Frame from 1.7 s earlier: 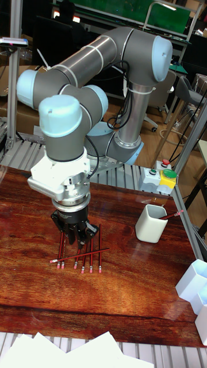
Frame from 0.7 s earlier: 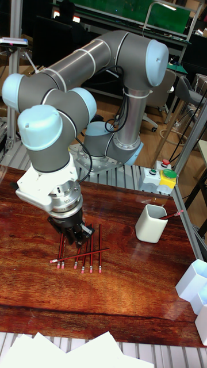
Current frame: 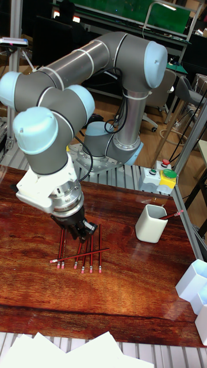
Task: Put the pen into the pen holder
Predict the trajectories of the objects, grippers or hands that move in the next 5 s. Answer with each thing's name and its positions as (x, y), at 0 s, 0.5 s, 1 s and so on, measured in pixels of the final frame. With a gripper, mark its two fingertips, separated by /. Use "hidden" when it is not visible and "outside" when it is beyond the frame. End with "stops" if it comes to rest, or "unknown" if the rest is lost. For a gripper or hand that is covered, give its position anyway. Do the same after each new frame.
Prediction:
red pencil with pink eraser: (80, 255) (80, 255) (80, 255) (80, 255) (80, 255) (79, 254) (77, 255) (74, 255) (73, 251) (74, 243) (75, 235)
black two-finger gripper: (75, 239)/(82, 243) (71, 245)/(79, 248) (68, 250)/(76, 253) (66, 254)/(73, 258) (66, 256)/(73, 260) (67, 256)/(74, 260) (67, 258)/(72, 261) (66, 261)/(70, 263) (67, 256)/(71, 259) (69, 248)/(73, 250) (71, 239)/(75, 241)

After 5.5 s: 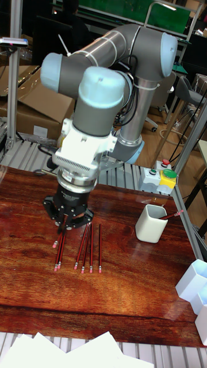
red pencil with pink eraser: (63, 227) (59, 223) (54, 219) (67, 217) (84, 216) (96, 206) (109, 196) (121, 189) (132, 189) (143, 188) (159, 185)
black two-finger gripper: (59, 233)/(64, 234) (54, 229)/(59, 230) (49, 225)/(54, 226) (62, 223)/(67, 224) (79, 221)/(83, 221) (92, 210)/(96, 211) (105, 199)/(109, 200) (117, 192)/(122, 193) (129, 191)/(134, 192) (141, 190)/(146, 191) (159, 187)/(163, 187)

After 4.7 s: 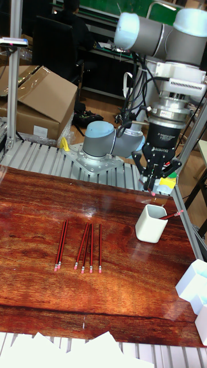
red pencil with pink eraser: (147, 188) (168, 184) (176, 192) (180, 200) (178, 205) (175, 210) (171, 209) (164, 207) (161, 206) (160, 206) (163, 207)
white square pen holder: (151, 223) (151, 223) (151, 223) (151, 223) (151, 223) (151, 223) (151, 223) (151, 222) (149, 221) (144, 220) (144, 220)
black two-finger gripper: (146, 189)/(150, 191) (168, 185)/(172, 185) (176, 193)/(180, 193) (180, 200)/(184, 200) (178, 205)/(181, 204) (175, 210)/(179, 209) (171, 209)/(175, 209) (164, 208)/(168, 207) (161, 207)/(165, 206) (160, 207)/(164, 206) (163, 208)/(167, 207)

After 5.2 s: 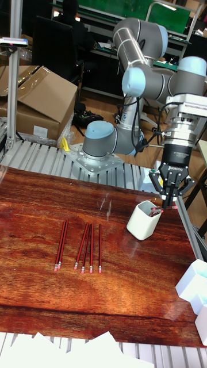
red pencil with pink eraser: (164, 208) (161, 212) (157, 212) (155, 214) (154, 216) (153, 217) stops
black two-finger gripper: (164, 209)/(169, 208) (162, 212)/(166, 211) (157, 213)/(162, 212) (152, 207)/(158, 207) (147, 200)/(155, 201) (142, 195)/(152, 197) (122, 213)/(130, 215) (113, 218)/(121, 220) (112, 213)/(121, 214) (111, 208)/(121, 210) (110, 203)/(120, 204)

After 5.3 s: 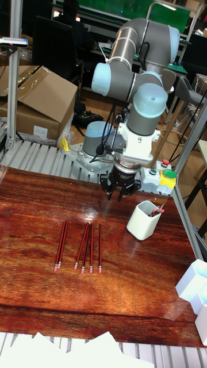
black two-finger gripper: (109, 200)/(119, 201) (108, 204)/(119, 206) (106, 209)/(119, 210) (108, 210)/(121, 212) (109, 212)/(122, 214) (111, 217)/(124, 218) (117, 231)/(130, 233) (117, 233)/(130, 235) (116, 236)/(129, 238) (115, 239)/(129, 241) (109, 242)/(122, 243)

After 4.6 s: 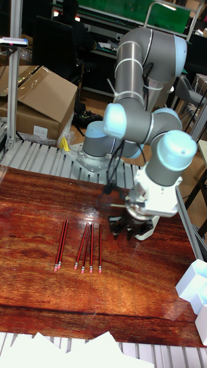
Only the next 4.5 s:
black two-finger gripper: (115, 239)/(129, 241) (107, 242)/(120, 244) (101, 245)/(114, 247) (99, 248)/(112, 250) (96, 251)/(109, 253) (96, 253)/(108, 255) (96, 254)/(108, 256) stops

